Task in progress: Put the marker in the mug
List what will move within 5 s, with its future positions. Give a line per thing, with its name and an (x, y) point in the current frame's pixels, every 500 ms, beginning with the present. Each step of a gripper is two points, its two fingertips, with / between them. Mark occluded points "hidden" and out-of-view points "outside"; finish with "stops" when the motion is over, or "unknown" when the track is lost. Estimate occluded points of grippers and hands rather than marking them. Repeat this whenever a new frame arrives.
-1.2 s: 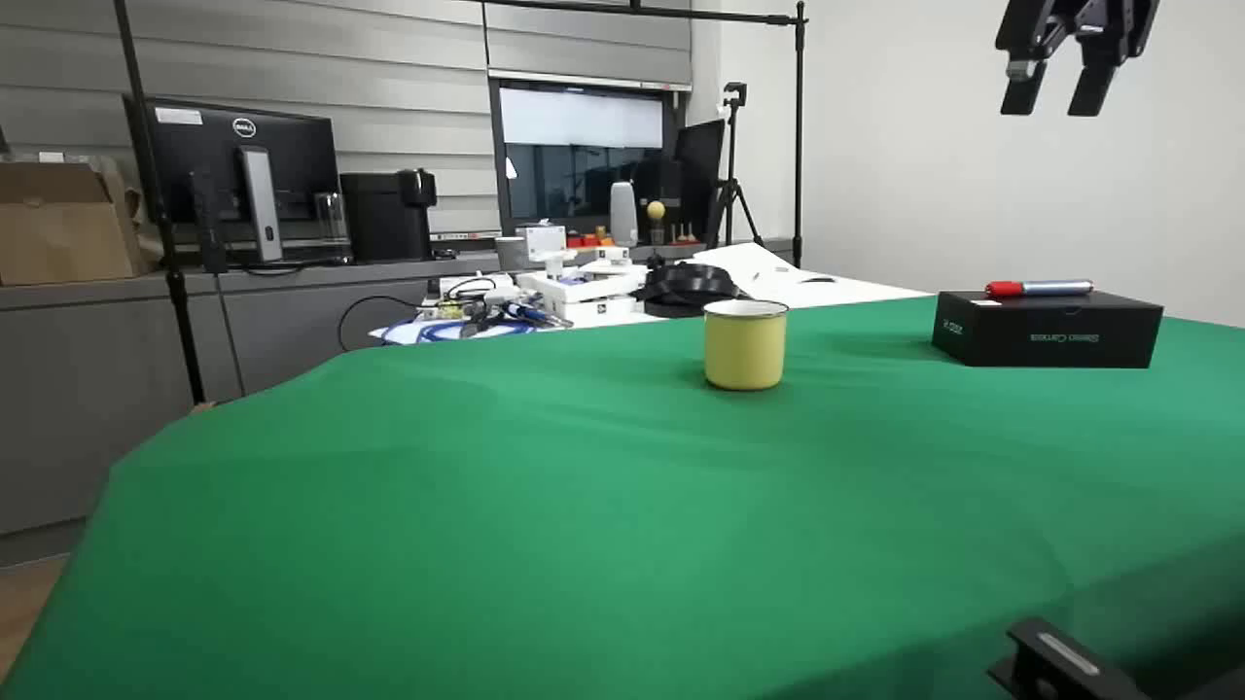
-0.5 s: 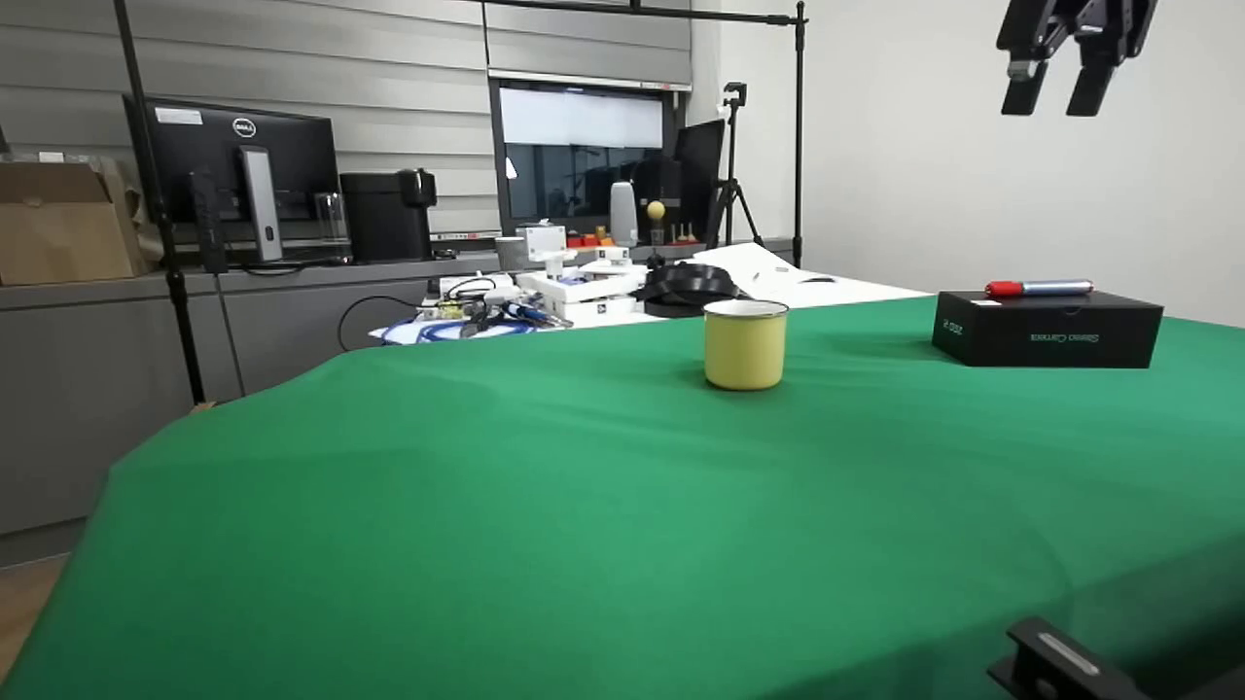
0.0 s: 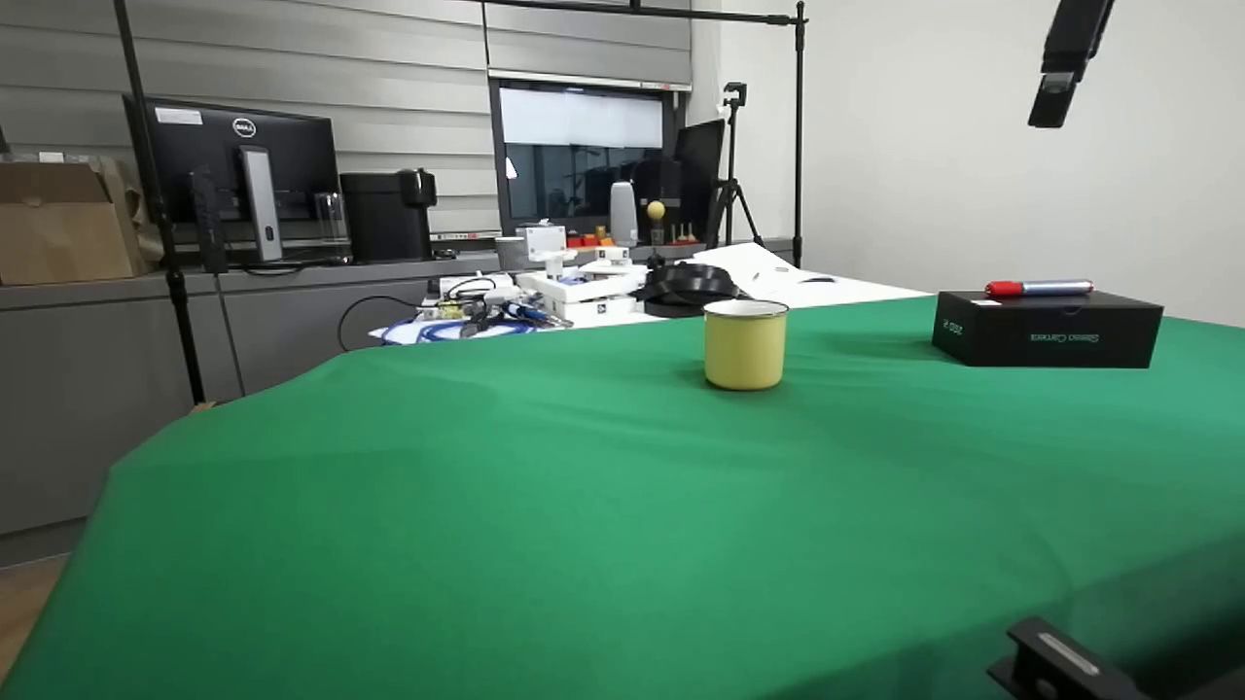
red-capped marker: (1039, 288) (1039, 288) (1039, 288) (1039, 288) (1039, 288) (1039, 288) (1038, 288) (1035, 287) (1032, 286) (1014, 279) (955, 253)
gripper: (1045, 125)/(1042, 125) (992, 169)/(1030, 174) (966, 191)/(1017, 198) (966, 201)/(1014, 206) (958, 207)/(1005, 215) (957, 233)/(1002, 245) (974, 252)/(1020, 264) (977, 270)/(1023, 282) (982, 287)/(1006, 294) (981, 284)/(989, 287) (923, 252)/(929, 255)

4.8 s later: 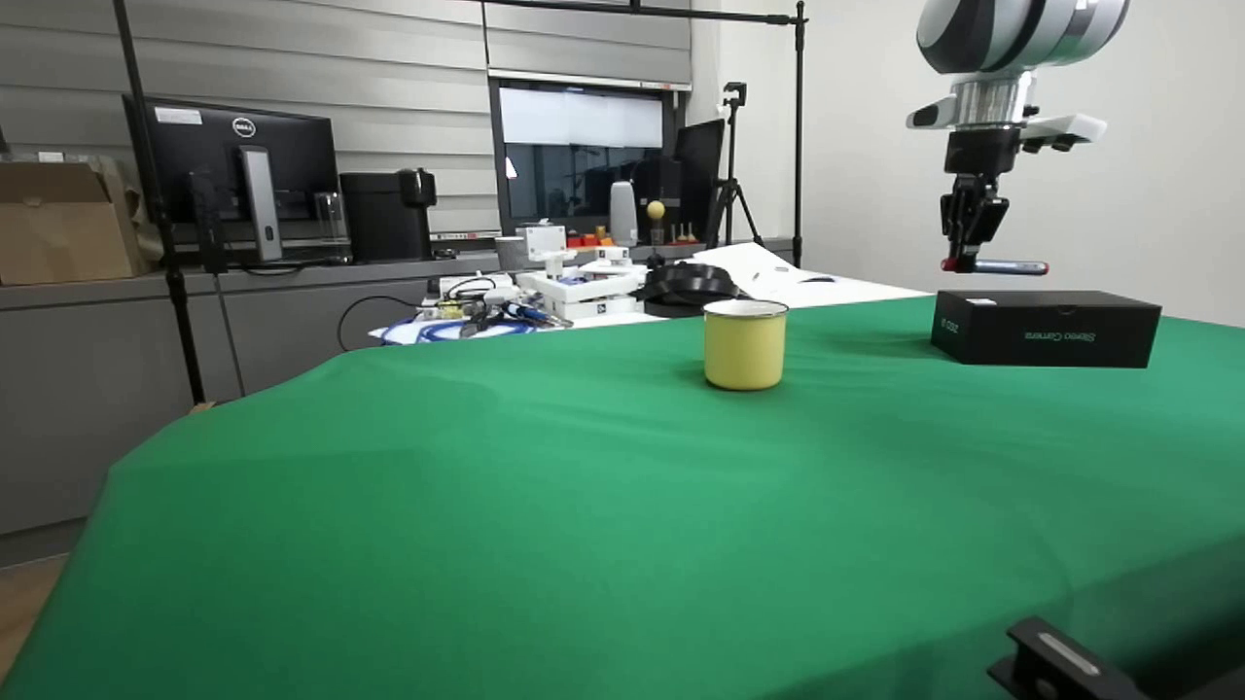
red-capped marker: (994, 266) (896, 234) (811, 208) (765, 207) (743, 221) (720, 234) (722, 255) (730, 277) (734, 306) (731, 329) (731, 329)
gripper: (955, 268)/(961, 271) (861, 229)/(867, 232) (765, 203)/(771, 206) (745, 162)/(753, 164) (724, 173)/(733, 173) (693, 210)/(702, 210) (694, 232)/(704, 231) (707, 251)/(717, 250) (709, 267)/(722, 266) (699, 217)/(733, 211) (700, 195)/(745, 186)

